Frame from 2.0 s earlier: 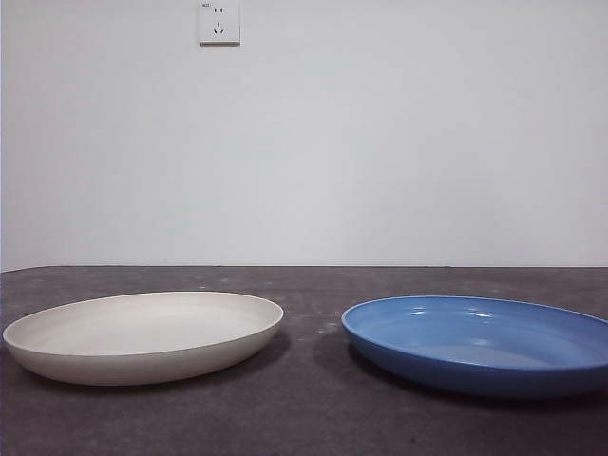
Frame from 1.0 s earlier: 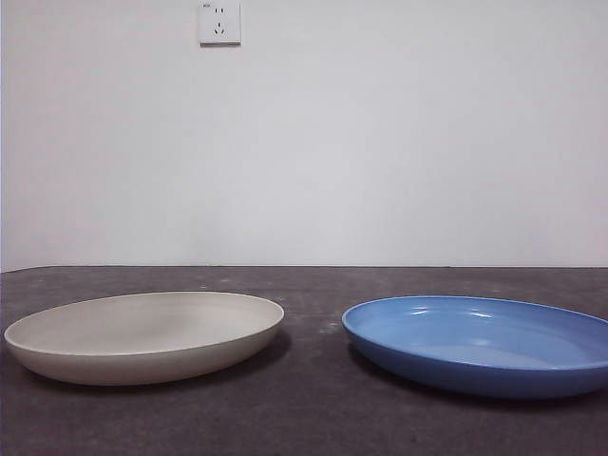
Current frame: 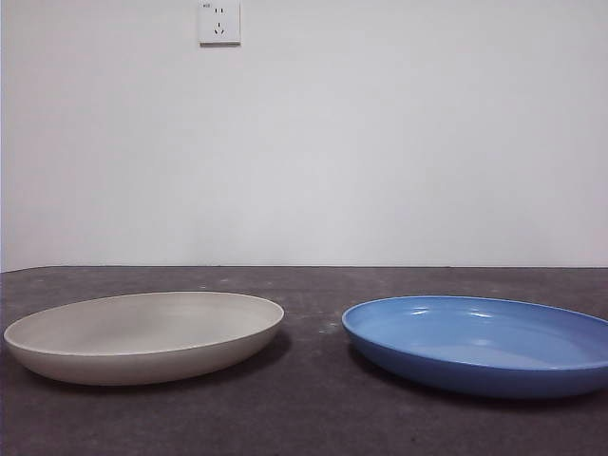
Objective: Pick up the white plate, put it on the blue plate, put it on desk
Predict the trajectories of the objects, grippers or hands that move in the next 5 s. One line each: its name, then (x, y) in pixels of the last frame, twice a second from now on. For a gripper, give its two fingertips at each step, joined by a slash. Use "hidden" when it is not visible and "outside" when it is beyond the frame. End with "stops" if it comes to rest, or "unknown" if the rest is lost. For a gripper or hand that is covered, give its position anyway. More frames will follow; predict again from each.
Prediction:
white plate: (143, 337) (143, 337) (143, 337) (143, 337) (143, 337) (143, 337) (143, 337) (152, 334) (157, 319) (170, 296) (243, 214)
left gripper: outside outside (65, 37)/(5, 132) (101, 110)/(11, 192) (97, 226)/(2, 294) (113, 274)/(10, 331) (104, 291)/(25, 327) (73, 315)/(40, 321) (54, 324)/(41, 323) (65, 293)/(52, 294) (129, 209)/(118, 212)

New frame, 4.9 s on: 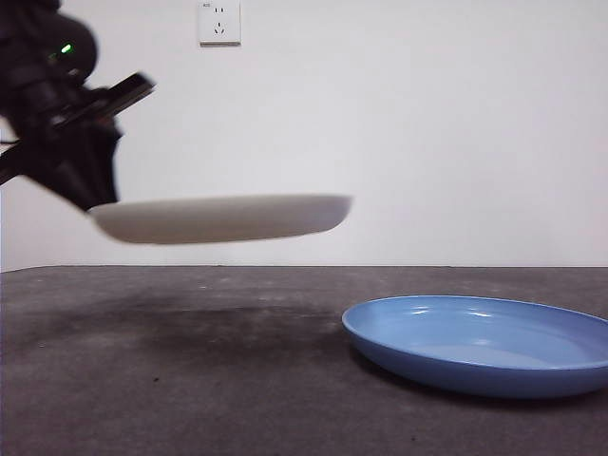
white plate: (220, 219) (332, 198) (433, 222) (491, 298) (492, 328) (490, 330) (483, 329) (466, 328) stops
blue plate: (485, 347) (485, 347) (485, 347) (485, 347) (485, 347) (485, 347) (479, 346) (467, 348) stops
left gripper: (110, 212)/(99, 214) (205, 200)/(194, 206) (294, 223)/(287, 231) (351, 276)/(343, 286) (360, 300)/(350, 307) (358, 305)/(348, 310) (369, 305)/(342, 309) (397, 278)/(330, 293) (420, 221)/(326, 258) (419, 156)/(322, 203) outside

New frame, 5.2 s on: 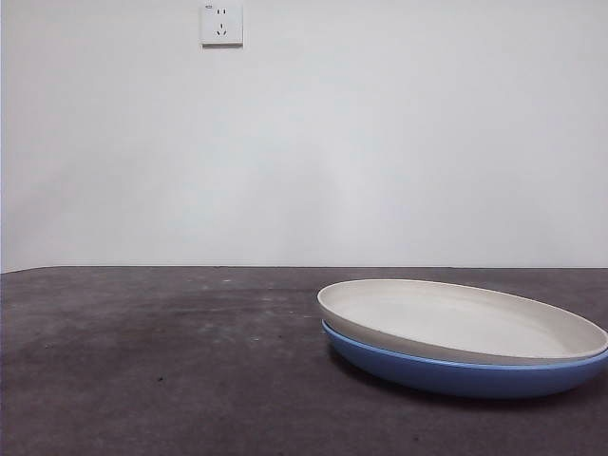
white plate: (462, 329) (462, 329) (462, 329) (462, 329) (462, 329) (462, 329) (462, 329) (462, 329) (462, 329) (461, 329) (445, 331)
right gripper: outside outside outside outside (535, 13)/(606, 48) (521, 163)/(606, 195) (517, 248)/(606, 282) (505, 294)/(594, 332) (507, 299)/(577, 333) (520, 324)/(573, 337) (543, 343)/(566, 337)

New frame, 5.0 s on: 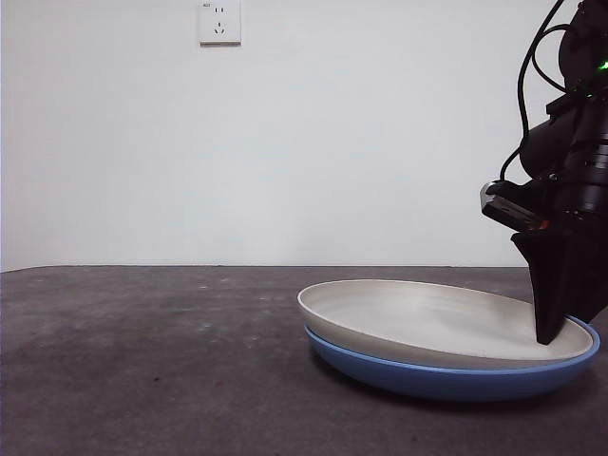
white plate: (445, 332) (443, 326) (405, 280) (332, 271) (302, 295) (294, 317) (294, 324) stops
blue plate: (452, 351) (451, 343) (412, 295) (338, 287) (308, 311) (300, 333) (300, 340) stops
right gripper: (543, 344)/(565, 337) (544, 328)/(563, 322) (501, 283)/(523, 279) (433, 277)/(454, 274) (409, 299)/(428, 296) (403, 322)/(423, 318) (385, 318)/(432, 342) (418, 254)/(506, 294) (454, 133)/(548, 175) outside outside

